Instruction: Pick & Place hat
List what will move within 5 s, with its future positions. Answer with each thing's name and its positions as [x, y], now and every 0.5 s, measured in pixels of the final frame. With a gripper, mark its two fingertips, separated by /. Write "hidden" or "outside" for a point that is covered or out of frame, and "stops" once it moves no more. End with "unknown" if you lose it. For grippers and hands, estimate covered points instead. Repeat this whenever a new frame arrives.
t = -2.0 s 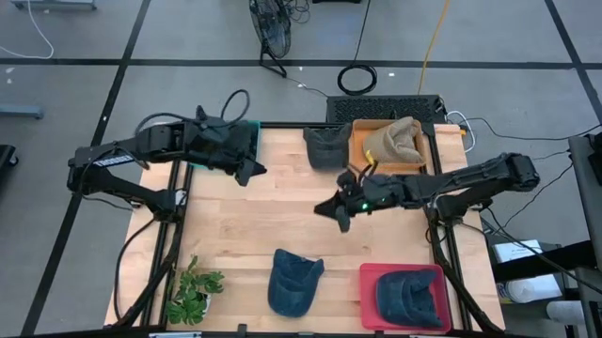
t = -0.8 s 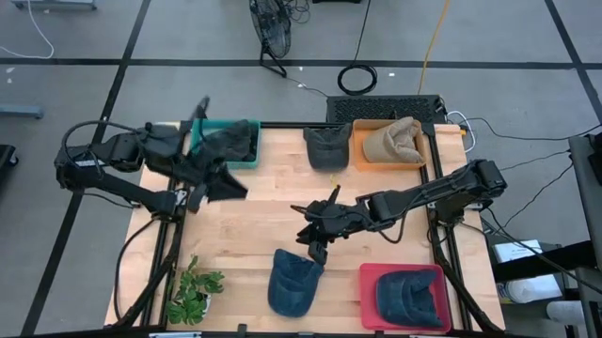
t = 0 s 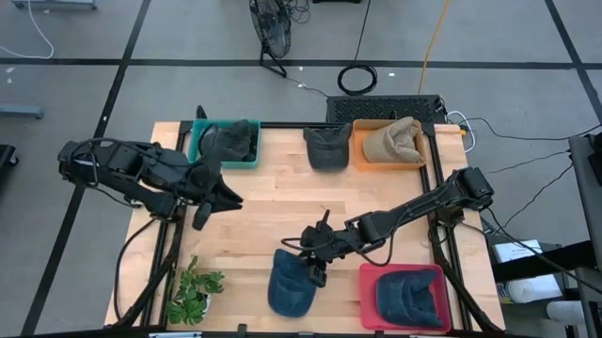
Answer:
blue cap: [293, 283] [293, 283] [293, 283] [305, 264] [313, 246] [313, 243] [315, 244] [331, 239] [366, 245] [385, 276] [396, 291]
robot's left gripper: [243, 202]/[243, 207] [245, 205]/[245, 210] [244, 211]/[244, 216] [243, 213]/[243, 218] [243, 213]/[243, 218] [242, 212]/[242, 217] [240, 215]/[240, 220] [240, 213]/[240, 219] [241, 212]/[241, 218] stops
robot's right gripper: [298, 263]/[299, 256] [300, 285]/[300, 273] [305, 283]/[304, 273] [321, 273]/[322, 268] [324, 243]/[326, 240] [306, 244]/[311, 235] [308, 247]/[311, 241] [321, 239]/[321, 239] [363, 238]/[363, 238] [385, 279]/[385, 279] [393, 281]/[393, 281]

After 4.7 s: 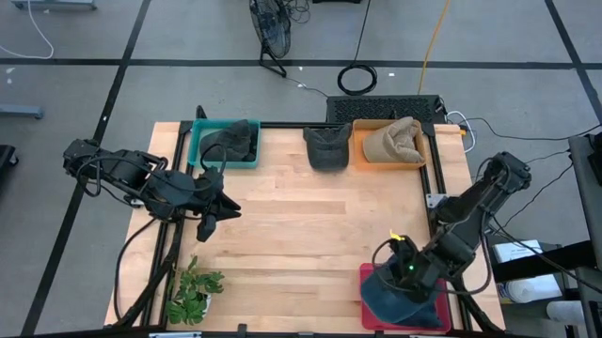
robot's left gripper: [242, 209]/[242, 215] [242, 208]/[243, 213] [243, 203]/[244, 208] stops
robot's right gripper: [389, 281]/[389, 281] [392, 280]/[392, 280] [391, 287]/[391, 287] [387, 295]/[388, 295] [395, 292]/[404, 290] [410, 283]/[421, 280] [412, 292]/[421, 289] [417, 293]/[418, 293] [431, 309]/[431, 309] [446, 305]/[447, 304] [428, 304]/[434, 302]

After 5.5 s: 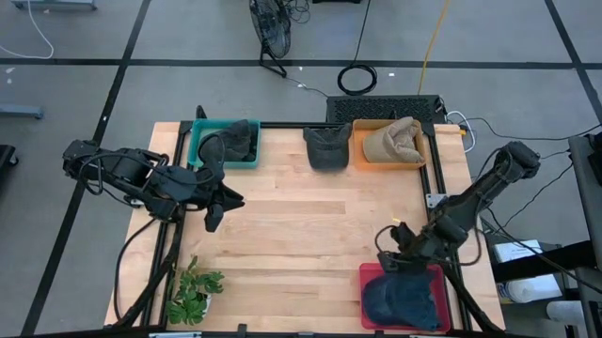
blue cap: [400, 299] [400, 299] [402, 300] [401, 300] [401, 300] [399, 300] [397, 298] [396, 288] [396, 288] [401, 289] [410, 291]
red plastic bin: [404, 298] [404, 298] [404, 298] [404, 298] [404, 298] [404, 298] [404, 295] [402, 284] [402, 284] [403, 285] [406, 288]
robot's right gripper: [391, 274]/[395, 273] [399, 272]/[404, 271] [419, 280]/[424, 279] [421, 280]/[427, 279] [405, 289]/[410, 288] [389, 301]/[394, 300] [382, 294]/[387, 294] [400, 285]/[406, 284] [381, 274]/[386, 274] [371, 282]/[376, 282] [386, 289]/[391, 288]

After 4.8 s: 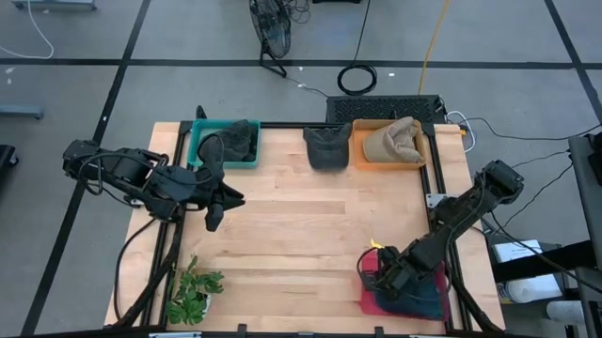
blue cap: [408, 289] [412, 293] [411, 293] [410, 294] [398, 293] [382, 285] [386, 285] [397, 290] [397, 290] [398, 294] [402, 301]
red plastic bin: [404, 286] [407, 290] [407, 290] [407, 290] [401, 289] [385, 283] [389, 283] [400, 286] [400, 286] [401, 291] [404, 298]
robot's right gripper: [382, 287]/[387, 287] [387, 297]/[392, 297] [398, 294]/[403, 293] [403, 292]/[408, 291] [385, 293]/[389, 292] [385, 285]/[390, 284] [400, 280]/[405, 278] [403, 289]/[408, 287] [379, 241]/[384, 241] [387, 261]/[392, 261] [397, 267]/[402, 267]

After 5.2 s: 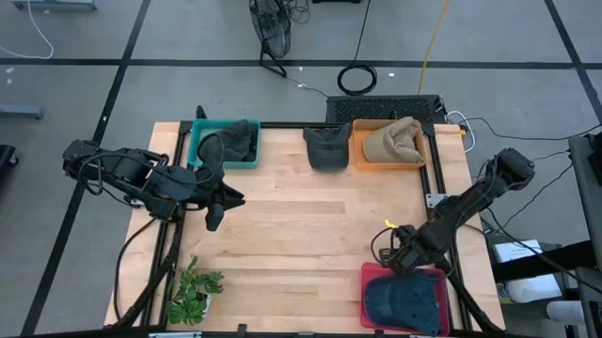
robot's left gripper: [245, 197]/[246, 202] [245, 197]/[246, 203] [244, 202]/[245, 207] [239, 207]/[240, 213] [238, 210]/[238, 216] [245, 197]/[246, 203] [268, 176]/[270, 180] [297, 173]/[299, 176] [293, 135]/[296, 139] [287, 116]/[290, 120] [283, 114]/[286, 116]
robot's right gripper: [401, 266]/[406, 266] [379, 263]/[384, 263] [343, 260]/[347, 259] [351, 300]/[356, 300] [358, 304]/[364, 304] [357, 278]/[362, 277] [350, 241]/[354, 239] [351, 205]/[354, 203] [346, 183]/[350, 182] [332, 153]/[336, 152] [320, 154]/[322, 152]

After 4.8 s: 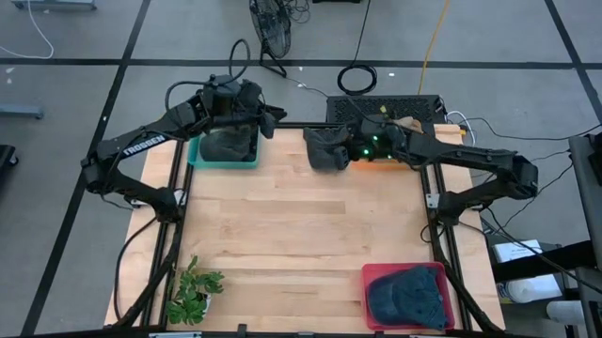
dark grey cap: [327, 147] [327, 147] [327, 147] [327, 147] [329, 149] [328, 157] [323, 169] [312, 180] [309, 182] [305, 190] [300, 196]
robot's left gripper: [283, 110]/[286, 113] [283, 127]/[285, 129] [264, 106]/[267, 108] [257, 107]/[260, 109] [256, 116]/[259, 117] [256, 117]/[259, 119] [255, 118]/[258, 120] [254, 133]/[258, 134] [256, 157]/[259, 159] [246, 169]/[248, 172] [248, 160]/[250, 164]
robot's right gripper: [326, 148]/[329, 146] [318, 154]/[321, 152] [319, 137]/[324, 133] [318, 142]/[324, 137] [323, 148]/[329, 144] [325, 159]/[328, 156] [316, 167]/[317, 167] [296, 171]/[299, 173] [299, 178]/[304, 176] [305, 190]/[311, 190] [289, 184]/[292, 187]

